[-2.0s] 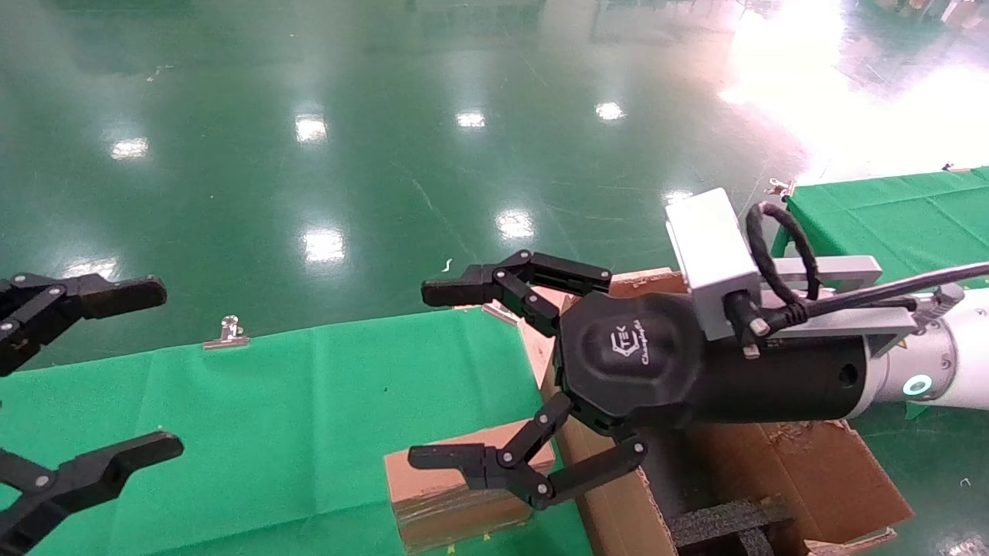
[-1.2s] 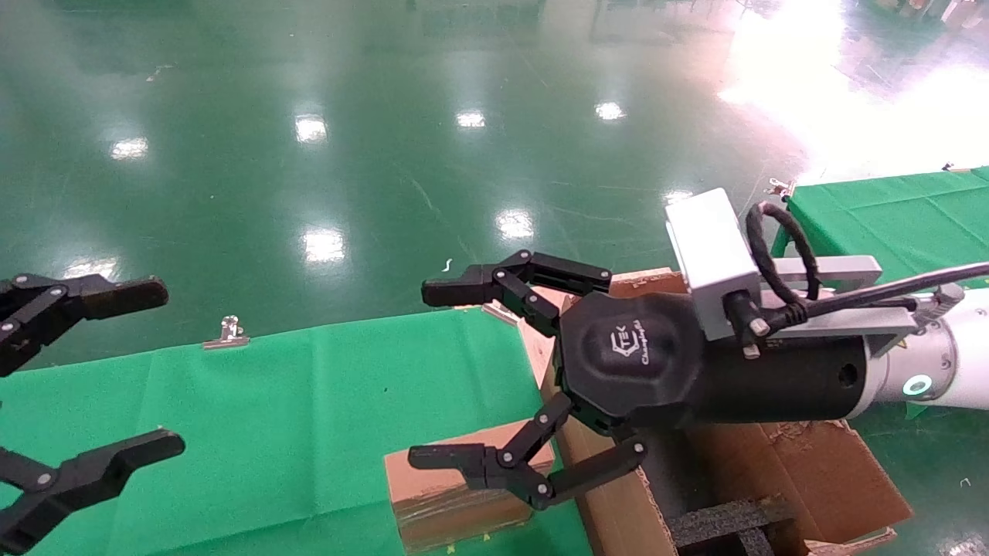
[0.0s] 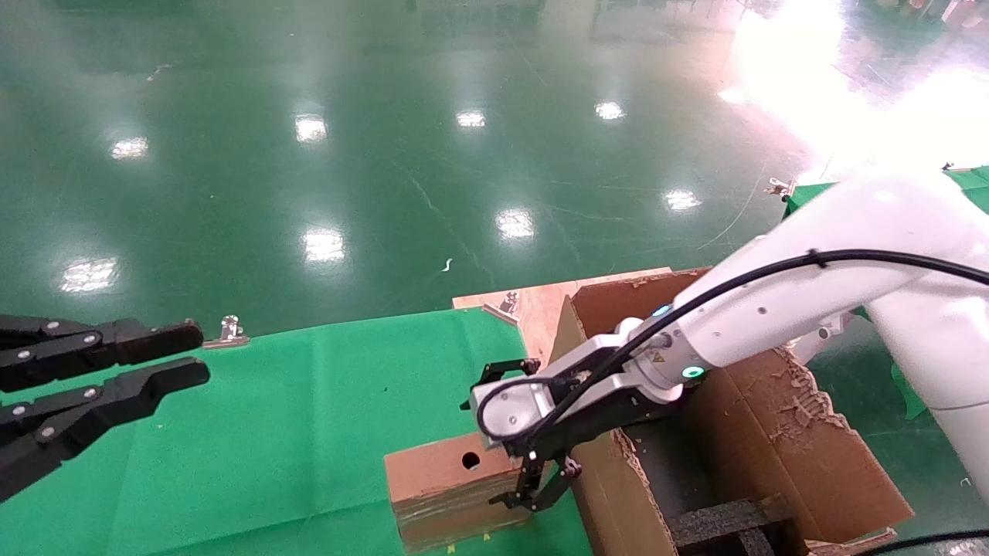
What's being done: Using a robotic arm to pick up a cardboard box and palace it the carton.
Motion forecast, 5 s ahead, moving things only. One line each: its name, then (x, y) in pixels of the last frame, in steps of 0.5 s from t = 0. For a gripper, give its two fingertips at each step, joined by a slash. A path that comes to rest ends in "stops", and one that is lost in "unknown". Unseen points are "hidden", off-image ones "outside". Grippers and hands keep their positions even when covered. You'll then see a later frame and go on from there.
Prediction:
small brown cardboard box: (468, 483) (468, 483) (468, 483) (468, 476) (464, 373) (467, 268) (525, 247) (682, 249) (775, 308) (785, 319) (796, 329)
robot's left gripper: (83, 391)/(78, 353) (84, 377)/(82, 364) (83, 390)/(78, 353) (71, 427)/(59, 329) (53, 454)/(39, 316) stops
robot's right gripper: (492, 499)/(466, 425) (497, 497)/(468, 428) (493, 494)/(467, 433) (483, 484)/(468, 447) (465, 408)/(457, 390) (478, 276)/(471, 260) (548, 245)/(542, 229) (715, 258)/(712, 243) (790, 303)/(788, 289) (779, 307)/(780, 294) (806, 317)/(813, 310)

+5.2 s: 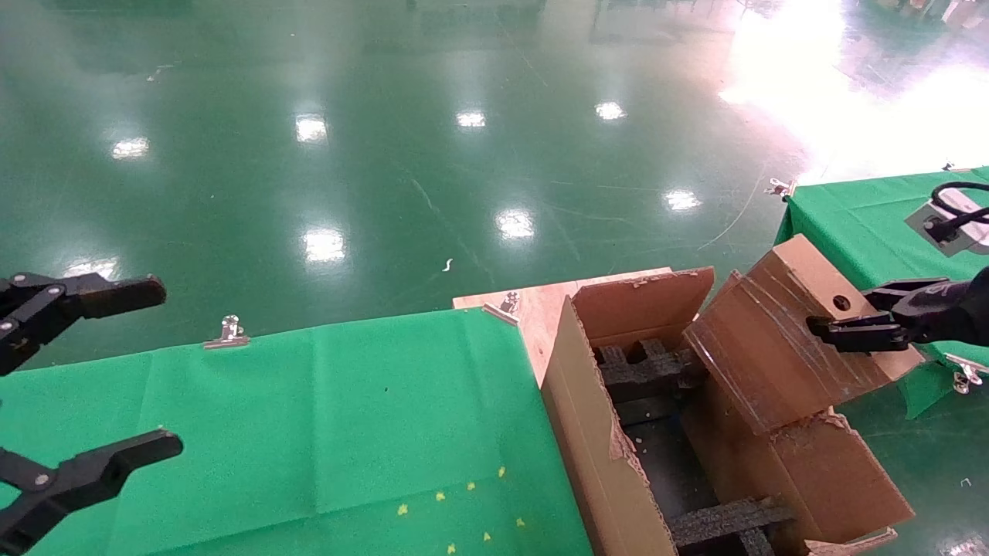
small brown cardboard box: (800, 334) (798, 352) (788, 376) (769, 396) (753, 410) (742, 419) (733, 426) (727, 433) (731, 438) (733, 443) (727, 448)
robot's right gripper: (812, 318)/(819, 312) (813, 330)/(821, 325) (801, 357)/(809, 353) (777, 377)/(786, 374) (755, 394)/(763, 390) (733, 409)/(741, 405) (724, 426)/(731, 422) (722, 429)/(731, 424) (723, 417)/(743, 406) (705, 357)/(739, 335) (625, 275)/(661, 239)

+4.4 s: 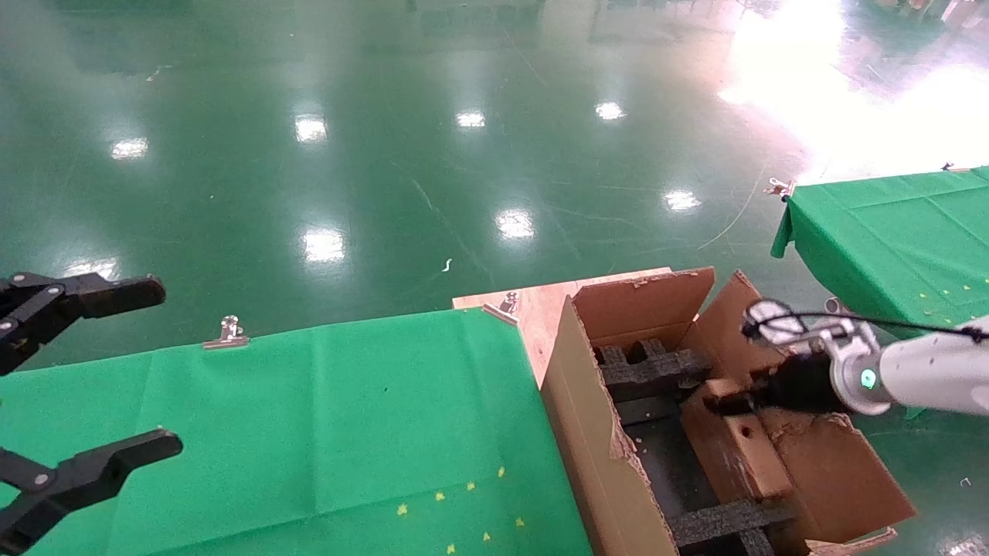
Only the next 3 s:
robot's right gripper: (713, 377)/(744, 357) (643, 281)/(680, 249) (592, 279)/(625, 235) (542, 296)/(571, 247) (476, 329)/(500, 265) (429, 371)/(447, 285) (412, 426)/(421, 308)

